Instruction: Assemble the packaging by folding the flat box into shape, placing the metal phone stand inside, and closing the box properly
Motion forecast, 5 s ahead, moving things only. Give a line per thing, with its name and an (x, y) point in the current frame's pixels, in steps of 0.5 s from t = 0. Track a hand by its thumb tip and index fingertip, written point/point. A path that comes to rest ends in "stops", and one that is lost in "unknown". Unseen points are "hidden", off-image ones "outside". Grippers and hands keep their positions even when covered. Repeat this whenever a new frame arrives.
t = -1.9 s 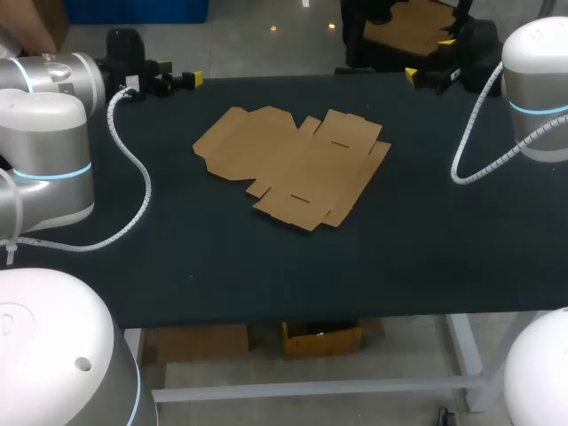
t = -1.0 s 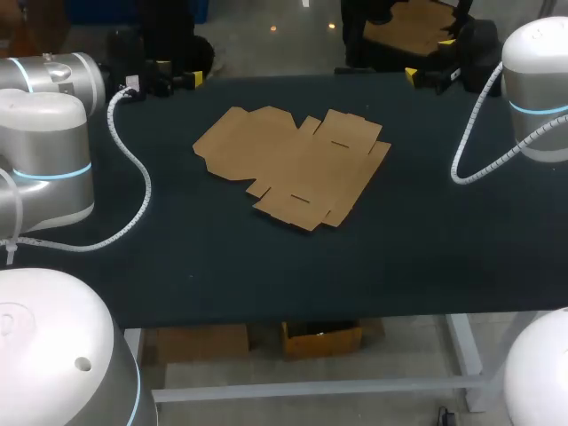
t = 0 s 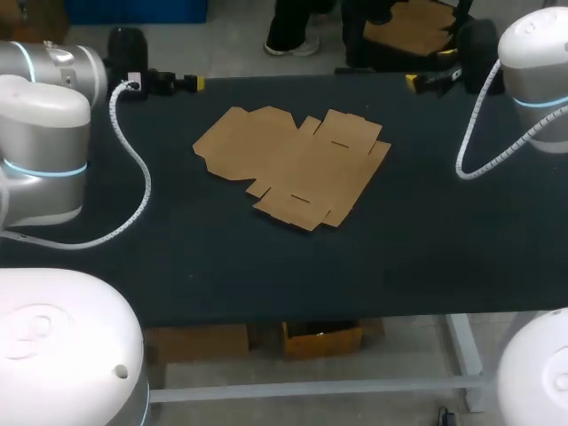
robot's left gripper: (181, 78) (174, 92) (174, 113) (170, 115) (170, 114) (168, 128) (171, 142) (172, 151) (173, 149) (173, 149) (182, 148)
robot's right gripper: (430, 68) (435, 79) (442, 98) (444, 100) (444, 100) (440, 112) (435, 127) (435, 139) (434, 138) (432, 135) (430, 128)

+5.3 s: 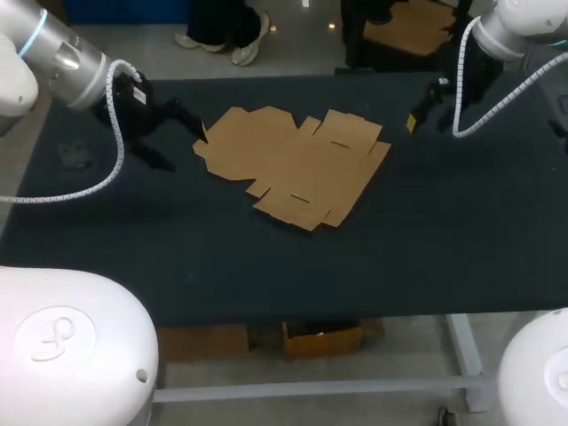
robot's left gripper: (185, 149) (201, 171) (216, 185) (216, 185) (216, 196) (231, 205) (240, 206) (251, 206) (257, 205) (256, 207) (265, 206)

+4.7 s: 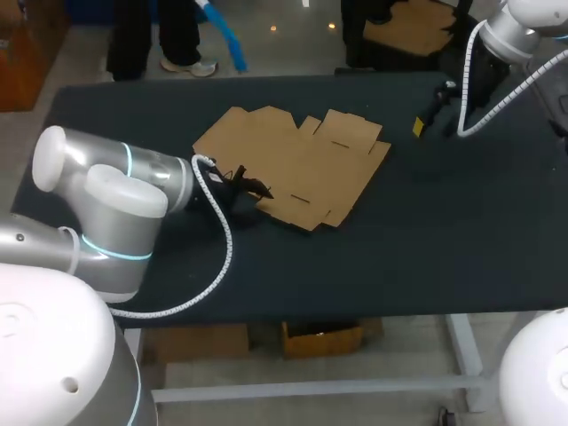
brown cardboard box blank: (294, 165) (294, 165) (294, 165) (296, 166) (299, 170) (301, 173) (310, 179) stops
robot's left gripper: (260, 205) (265, 207) (266, 205) (268, 207) (264, 206) (257, 205) (255, 205) (254, 202) (249, 206) (251, 212) (253, 219)

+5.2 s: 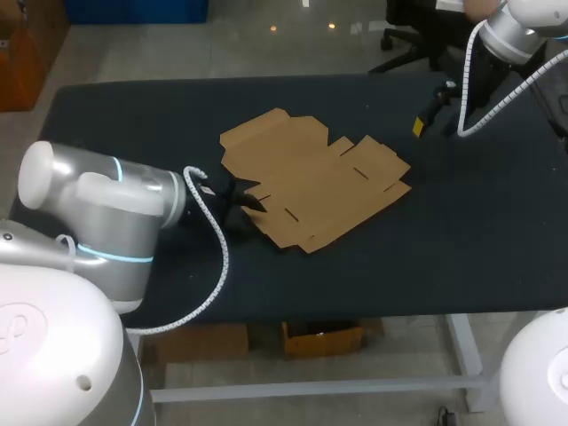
brown cardboard box blank: (309, 181) (310, 180) (311, 181) (311, 184) (313, 187) (316, 190) (319, 196) (321, 203) (318, 208) (314, 209) (313, 209)
human hand: (486, 16)/(477, 21) outside outside outside outside outside outside (456, 13)/(464, 20) (495, 2)/(504, 5) outside (527, 29)/(535, 42)
robot's left gripper: (254, 218) (258, 215) (258, 216) (251, 212) (247, 210) (244, 205) (242, 207) (244, 210) (238, 215) (234, 212) (233, 214)
robot's right gripper: (436, 130) (436, 130) (436, 130) (442, 132) (453, 146) (455, 156) (457, 164) stops

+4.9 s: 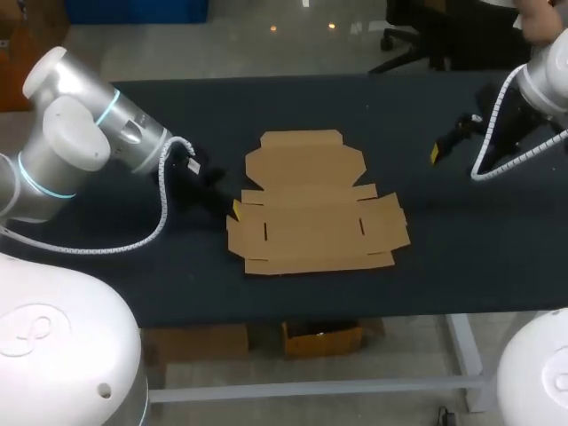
human hand: (524, 28)/(532, 42) (539, 34)/(545, 44) outside outside (538, 11)/(532, 20) (525, 18)/(519, 28) (512, 26)/(506, 37) (504, 30)/(498, 42) outside outside (517, 15)/(510, 27)
robot's left gripper: (233, 214) (229, 209) (222, 192) (224, 189) (215, 173) (215, 173) (204, 179) (194, 179) (196, 174) (199, 166) (202, 162)
robot's right gripper: (457, 164) (457, 164) (457, 164) (448, 158) (446, 161) (445, 161) (446, 161) (441, 159) (432, 159) stops

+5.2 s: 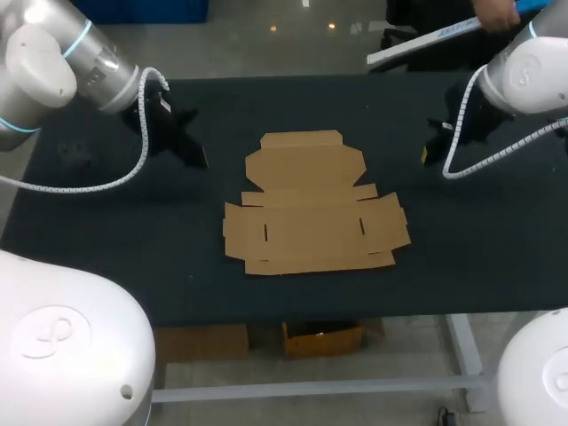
human hand: (517, 15)/(510, 27) (514, 14)/(506, 22) (479, 3)/(480, 9) outside (419, 4)/(426, 11) (407, 15)/(406, 22) (393, 23)/(385, 32) (395, 15)/(392, 24) (438, 5)/(447, 11) (493, 3)/(502, 7) outside
robot's left gripper: (202, 161) (203, 162) (209, 171) (214, 178) (221, 187) (223, 191) (226, 190) (227, 189) (228, 194) stops
robot's right gripper: (430, 159) (430, 159) (422, 163) (418, 177) (413, 180) (410, 183) (409, 184) (409, 185) (403, 185) (397, 185) (392, 185)

